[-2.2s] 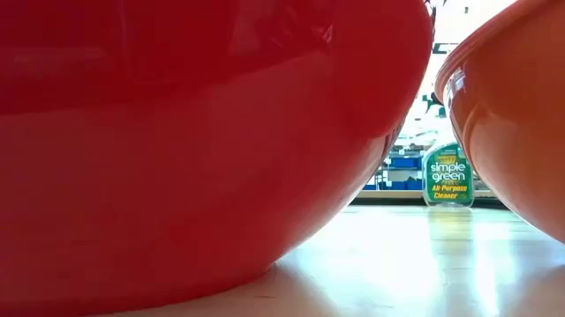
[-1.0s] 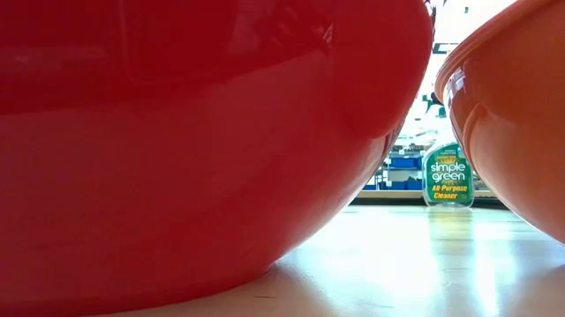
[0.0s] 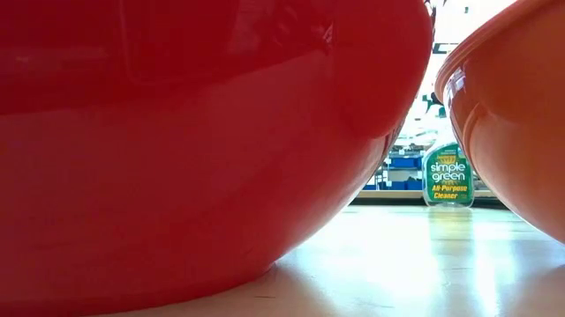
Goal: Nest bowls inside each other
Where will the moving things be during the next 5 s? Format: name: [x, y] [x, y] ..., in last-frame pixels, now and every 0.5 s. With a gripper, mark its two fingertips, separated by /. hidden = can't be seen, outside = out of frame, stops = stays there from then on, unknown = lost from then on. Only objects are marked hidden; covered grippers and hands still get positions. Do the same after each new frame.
orange bowl: [525, 114] [525, 114] [525, 114] [525, 114] [525, 114] [525, 114] [525, 114] [525, 114] [524, 109] [528, 90] [541, 30]
black robot gripper: outside outside outside outside outside [481, 81]/[531, 63] [492, 98]/[534, 77] [505, 107]/[525, 95] [515, 101]/[524, 96] [519, 95]/[526, 92] outside

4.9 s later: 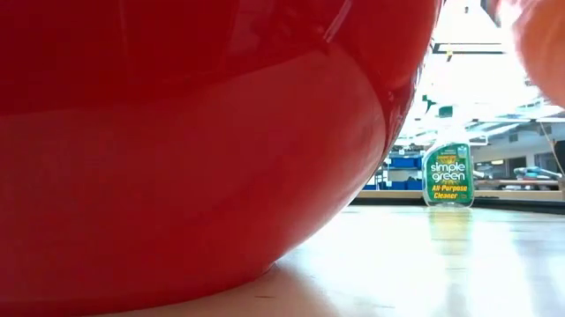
red bowl: [168, 123] [168, 123] [168, 123] [168, 123] [221, 123] stops
orange bowl: [546, 35] [523, 11] hidden hidden hidden hidden hidden hidden hidden hidden hidden

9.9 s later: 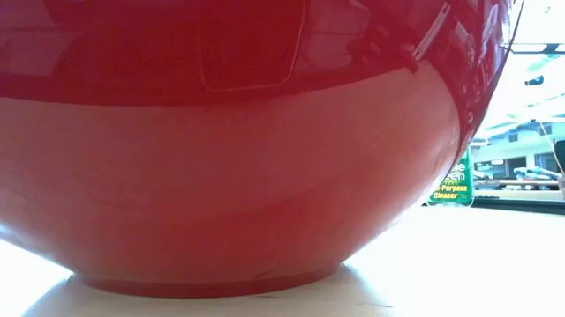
red bowl: [226, 119] [226, 119] [226, 119] [226, 119] [226, 119] [226, 119] [226, 119] [226, 119] [234, 119] [243, 119] [247, 119]

